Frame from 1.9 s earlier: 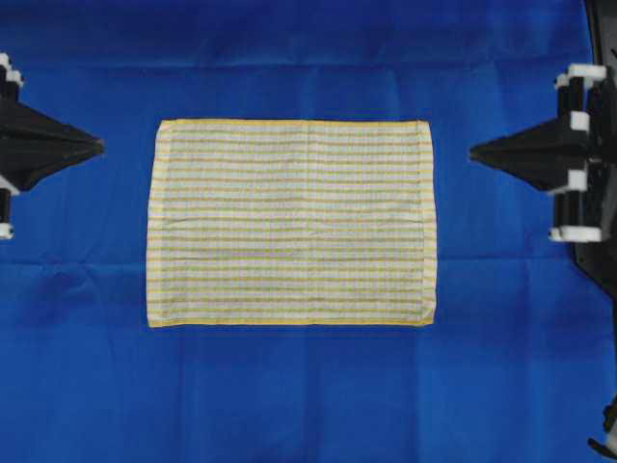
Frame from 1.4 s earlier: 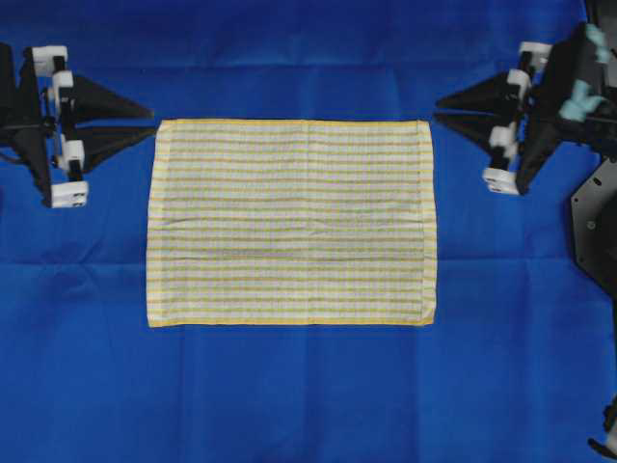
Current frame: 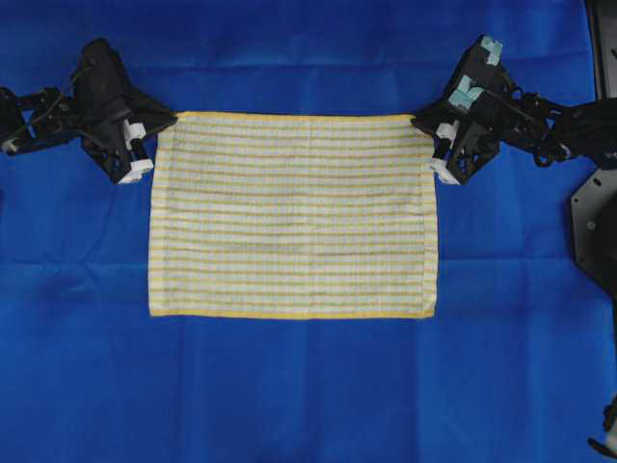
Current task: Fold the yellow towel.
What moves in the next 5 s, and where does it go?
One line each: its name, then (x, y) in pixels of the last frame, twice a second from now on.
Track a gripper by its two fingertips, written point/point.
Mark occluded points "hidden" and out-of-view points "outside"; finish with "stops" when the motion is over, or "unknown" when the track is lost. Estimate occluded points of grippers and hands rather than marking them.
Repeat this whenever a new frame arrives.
yellow striped towel: (293, 216) (293, 213) (293, 223) (293, 238) (293, 259) stops
robot's left gripper: (166, 117)/(168, 122) (160, 115)/(163, 120) (162, 115)/(164, 120) (161, 176)/(162, 182) (155, 262)/(154, 269) (152, 286)/(151, 292) (158, 279)/(154, 301) (159, 219)/(158, 264) (157, 180)/(162, 223) (164, 184)/(171, 225) (168, 199)/(171, 212)
robot's right gripper: (417, 121)/(422, 115) (418, 116)/(423, 110) (425, 116)/(429, 110) (429, 185)/(432, 177) (435, 260)/(436, 252) (422, 287)/(423, 279) (416, 315)/(420, 271) (421, 269)/(429, 221) (420, 226)/(436, 183) (417, 230)/(436, 189) (423, 224)/(427, 214)

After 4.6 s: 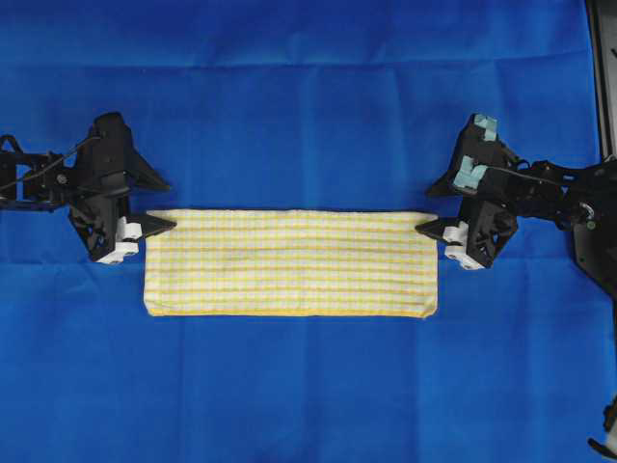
yellow striped towel: (291, 262) (291, 259) (290, 231) (288, 203) (301, 181) (323, 162) (335, 154) (347, 159) (366, 165) (377, 168) (342, 190)
robot's left gripper: (165, 186)/(172, 226) (168, 206)/(168, 210) (165, 204)/(166, 208) (149, 182)/(149, 187) (148, 189)/(148, 194) (217, 259)/(216, 265) (304, 298)/(303, 303) (380, 305)/(379, 311) (398, 306)/(398, 312) (386, 308)/(385, 313) (317, 307)/(316, 312)
robot's right gripper: (417, 229)/(436, 190) (424, 223)/(427, 216) (420, 209)/(423, 202) (433, 188)/(435, 181) (426, 154)/(429, 147) (404, 66)/(409, 61) (360, 21)/(365, 15) (351, 14)/(356, 8) (373, 14)/(379, 8) (379, 24)/(385, 19) (313, 37)/(318, 31)

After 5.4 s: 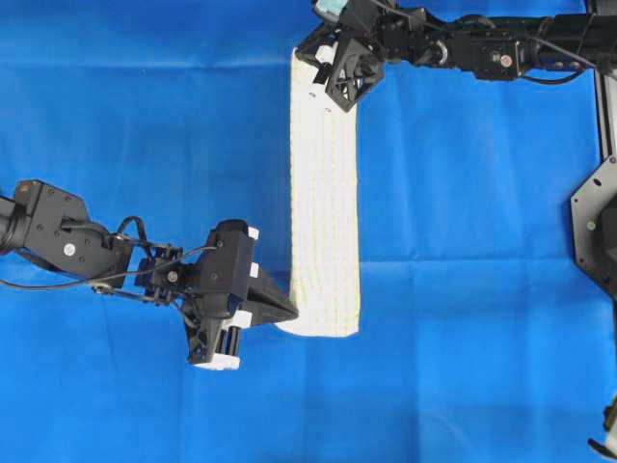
yellow striped towel: (324, 195) (316, 196) (307, 198) (304, 199) (304, 199) (304, 199) (304, 196) (304, 191) (303, 196) (302, 208) (302, 223)
robot's left gripper: (296, 311)/(295, 316) (293, 298)/(288, 337) (266, 248)/(265, 279) (238, 162)/(242, 194) (233, 143)/(239, 176) (246, 66)/(262, 120) (253, 46)/(271, 84) (266, 60)/(269, 66) (262, 48)/(265, 54) (266, 64)/(268, 70) (262, 184)/(263, 192)
robot's right gripper: (298, 49)/(303, 43) (276, 67)/(292, 42) (310, 77)/(333, 38) (374, 138)/(392, 93) (375, 140)/(393, 95) (348, 89)/(377, 48) (334, 80)/(365, 45) (342, 67)/(348, 61) (343, 56)/(349, 50) (347, 69)/(353, 62) (345, 167)/(350, 159)

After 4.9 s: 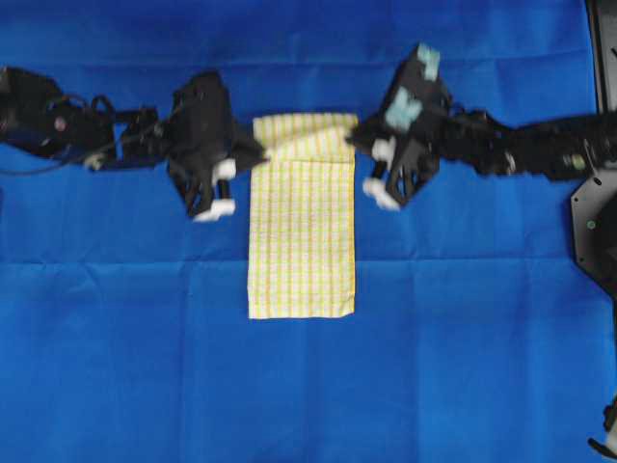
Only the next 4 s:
yellow striped towel: (302, 216) (302, 236) (302, 246) stops
robot's left gripper: (265, 152)/(266, 159) (257, 260)/(257, 268) (260, 284)/(259, 292) (260, 274)/(256, 299) (214, 262)/(207, 295) (126, 229)/(116, 266) (82, 209)/(74, 244) (79, 210)/(70, 244) unknown
robot's right gripper: (348, 138)/(354, 130) (344, 242)/(348, 233) (346, 270)/(348, 260) (338, 295)/(347, 260) (380, 286)/(385, 233) (468, 262)/(462, 203) (488, 248)/(484, 194) (488, 243)/(486, 189) unknown

